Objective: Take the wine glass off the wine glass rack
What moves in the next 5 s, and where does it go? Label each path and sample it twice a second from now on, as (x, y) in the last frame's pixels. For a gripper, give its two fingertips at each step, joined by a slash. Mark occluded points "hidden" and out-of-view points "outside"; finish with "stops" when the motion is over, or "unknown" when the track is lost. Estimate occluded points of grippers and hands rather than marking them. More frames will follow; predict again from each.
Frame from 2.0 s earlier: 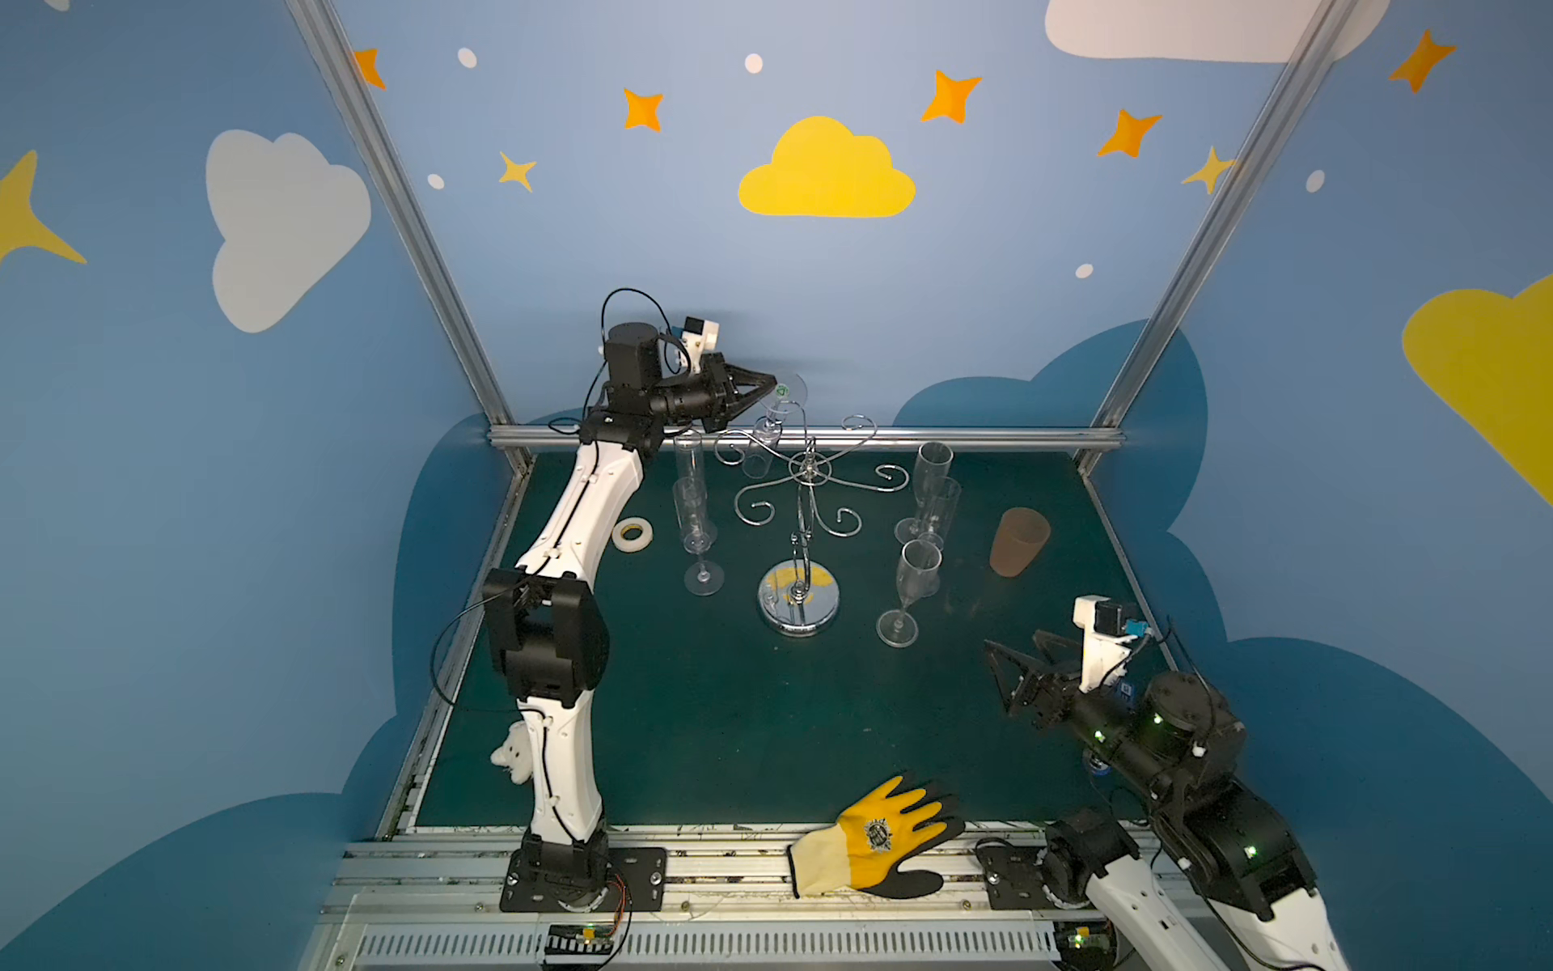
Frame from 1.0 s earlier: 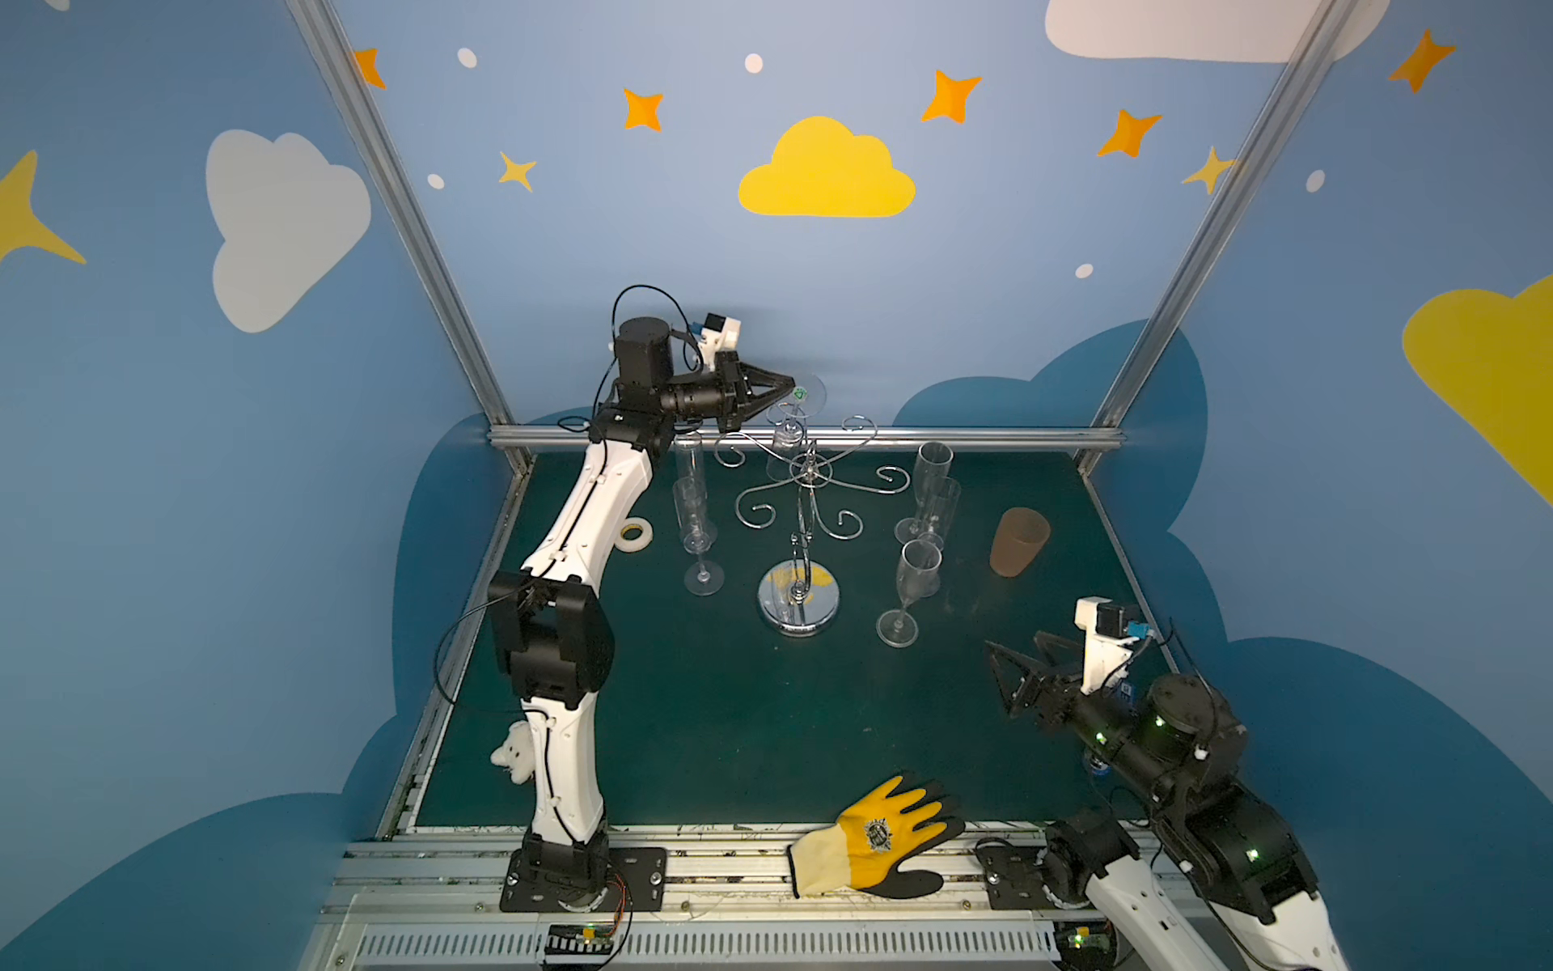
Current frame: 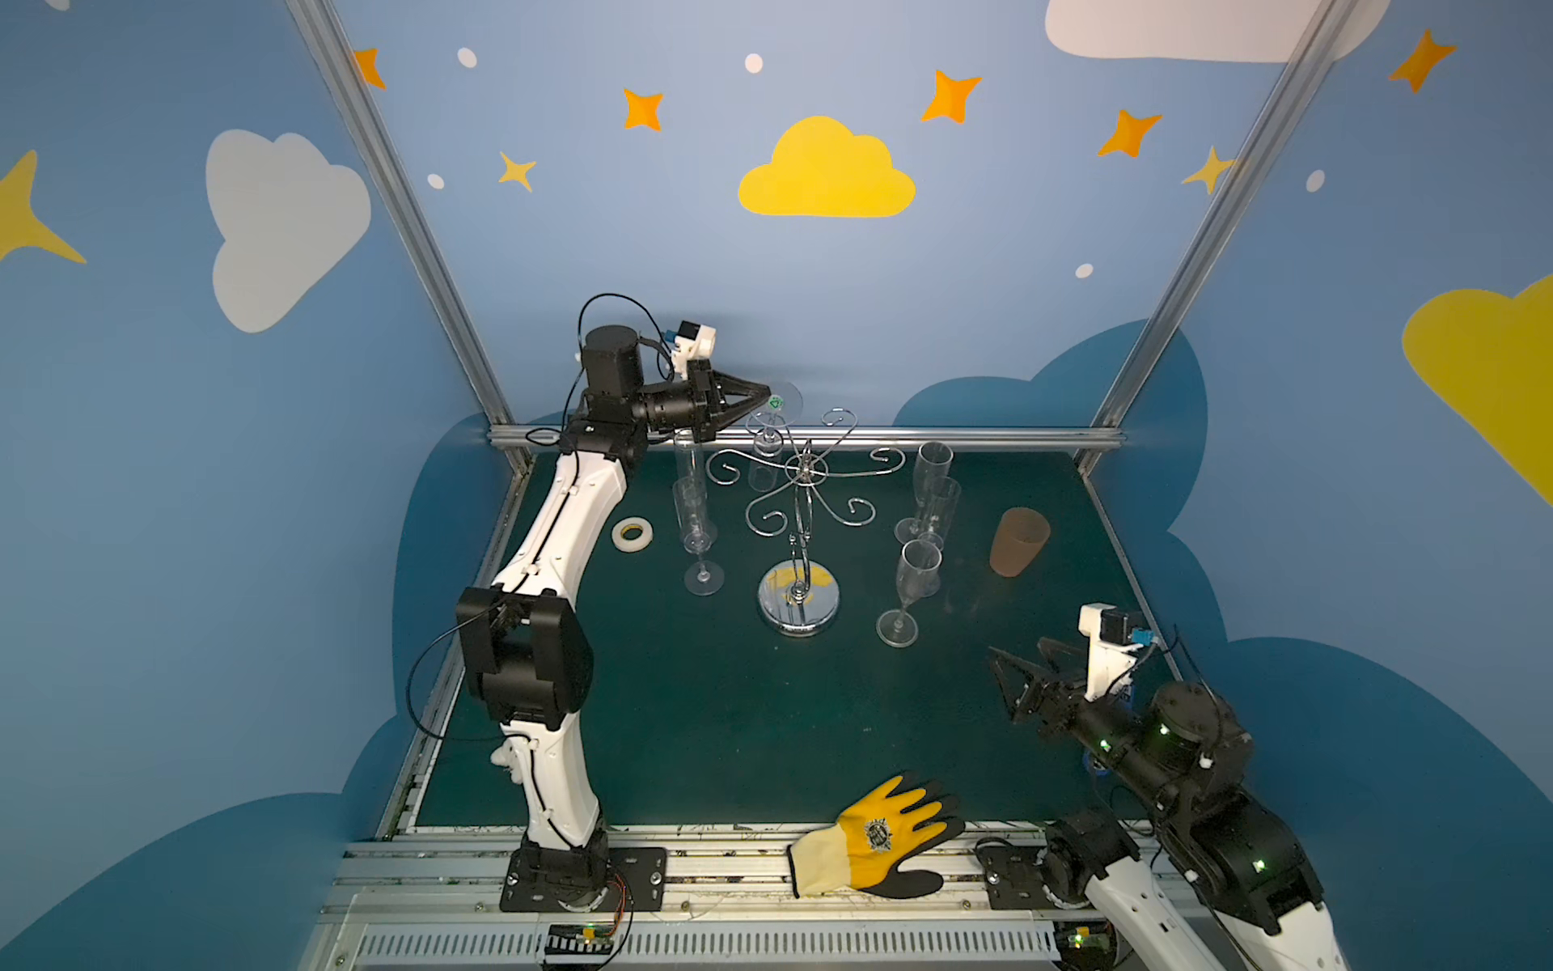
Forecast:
clear champagne flute: (767, 444) (761, 448) (749, 451) (735, 431) (721, 401) (745, 384) (820, 422) (893, 453) (917, 461) (923, 464) (889, 503)
left gripper: (772, 388)/(772, 396) (764, 390)/(764, 398) (748, 394)/(748, 402) (734, 377)/(734, 385) (721, 350)/(721, 359) (774, 396)/(776, 405) (883, 544)/(883, 551) (902, 574)/(904, 582) (908, 583)/(910, 590) (887, 565)/(907, 606) (795, 509)/(842, 571)
right gripper: (985, 646)/(1041, 638) (988, 649)/(1042, 639) (990, 650)/(1043, 640) (987, 650)/(1041, 640) (983, 648)/(1038, 638) (978, 556)/(1034, 539) (941, 500)/(971, 473) (896, 546)/(921, 517) (883, 553)/(893, 539) (886, 554)/(891, 547) (867, 583)/(872, 576)

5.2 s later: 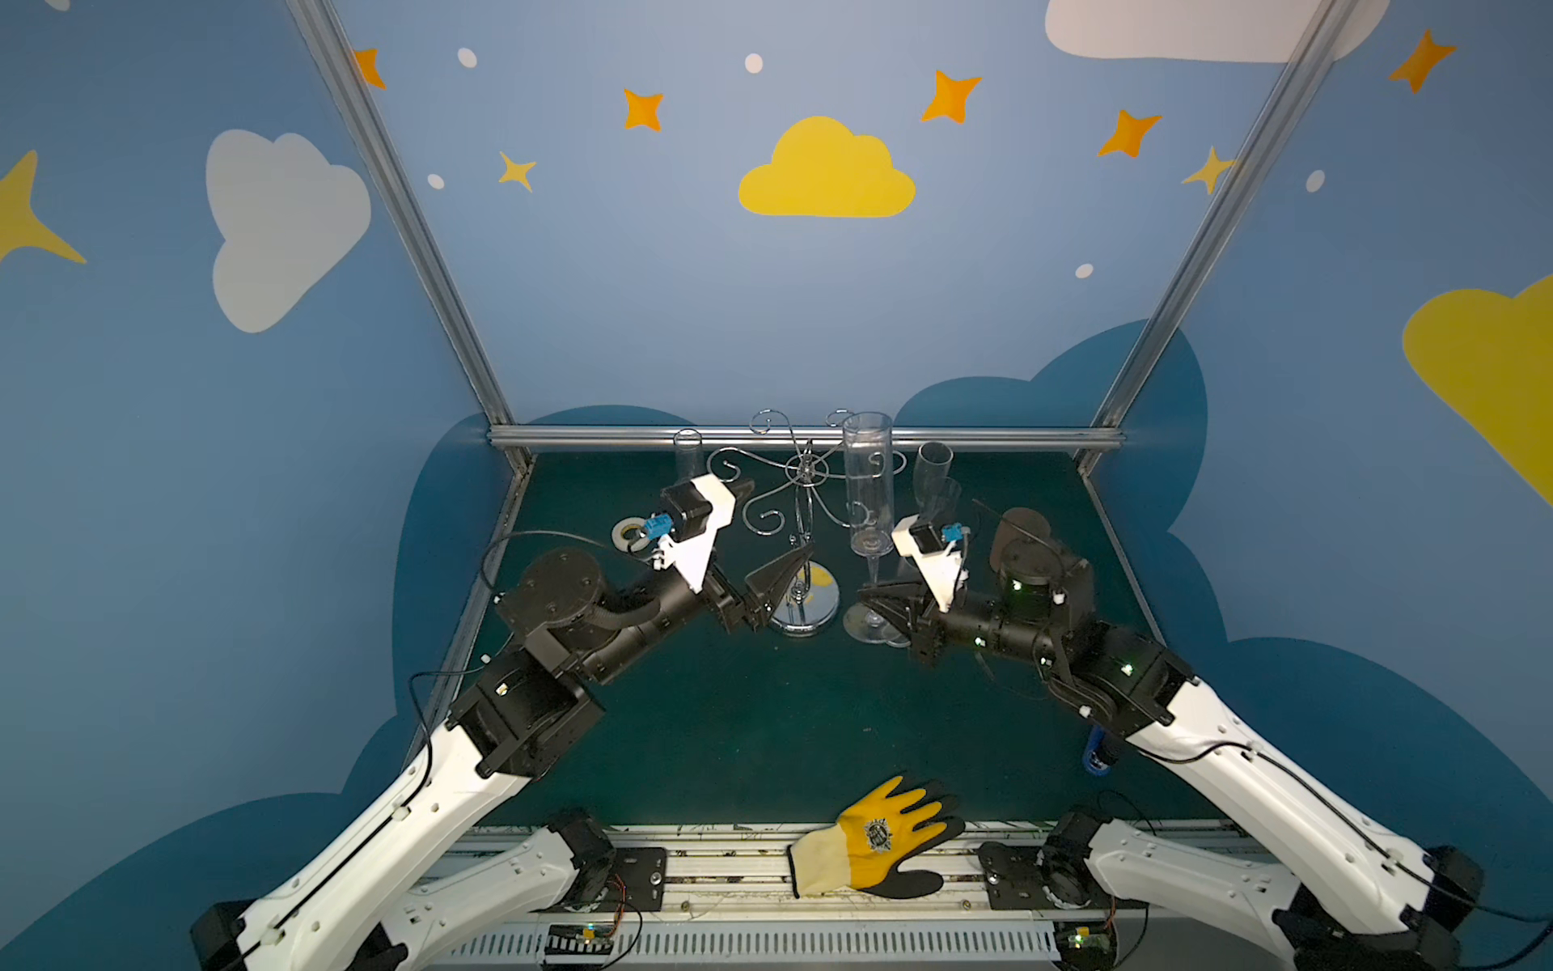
clear champagne flute: (871, 522) (839, 566) (816, 588) (804, 599) (769, 615) (710, 635) (694, 624) (701, 604) (711, 591) stops
left gripper: (755, 485)/(811, 549) (793, 524)/(847, 577) (828, 564)/(855, 585) (839, 570)/(844, 580) (798, 582)/(805, 589) (735, 607)/(744, 611) (704, 603)/(715, 604) (700, 588)/(712, 590) (709, 579)/(721, 582) (700, 573)/(728, 576) (688, 565)/(735, 569)
right gripper: (857, 597)/(861, 590) (826, 636)/(831, 628) (805, 651)/(810, 644) (792, 661)/(806, 641) (813, 662)/(844, 624) (865, 651)/(911, 601) (887, 646)/(941, 596) (898, 646)/(954, 602) (910, 646)/(968, 609) stops

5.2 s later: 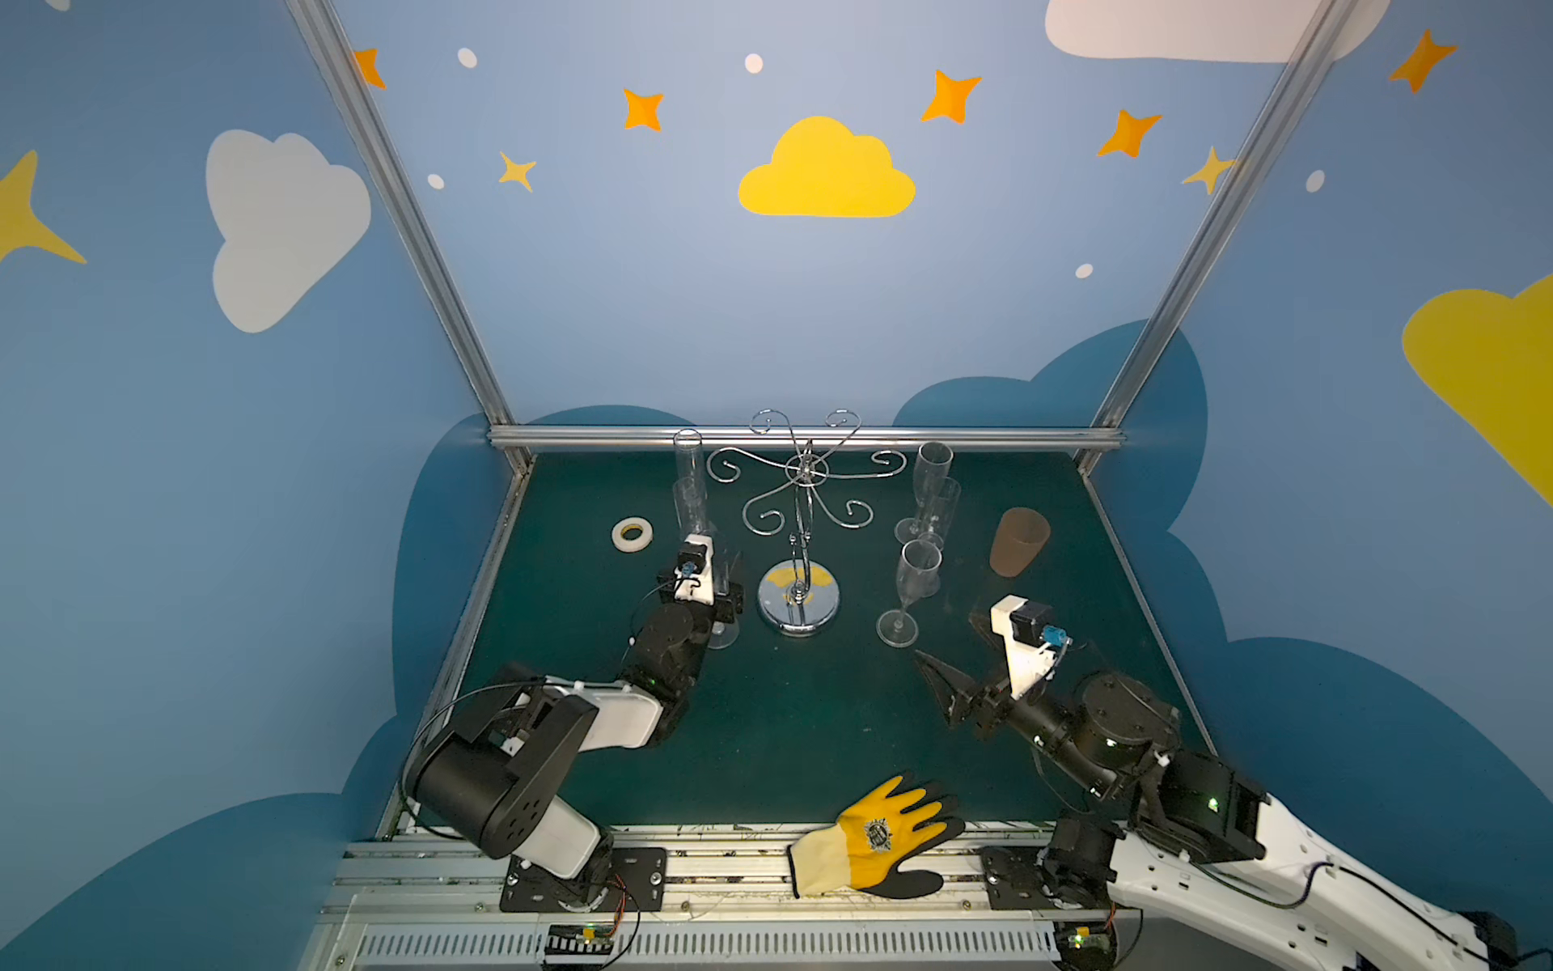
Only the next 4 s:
left gripper: (682, 561)/(738, 566) (640, 543)/(712, 545) (573, 533)/(652, 536) (519, 547)/(596, 546) (556, 582)/(622, 584) (585, 594)/(646, 596) stops
right gripper: (912, 648)/(973, 614) (926, 633)/(991, 601) (916, 570)/(981, 543) (1017, 535)/(1089, 525) (1001, 595)/(1064, 590) (984, 596)/(1045, 593) stops

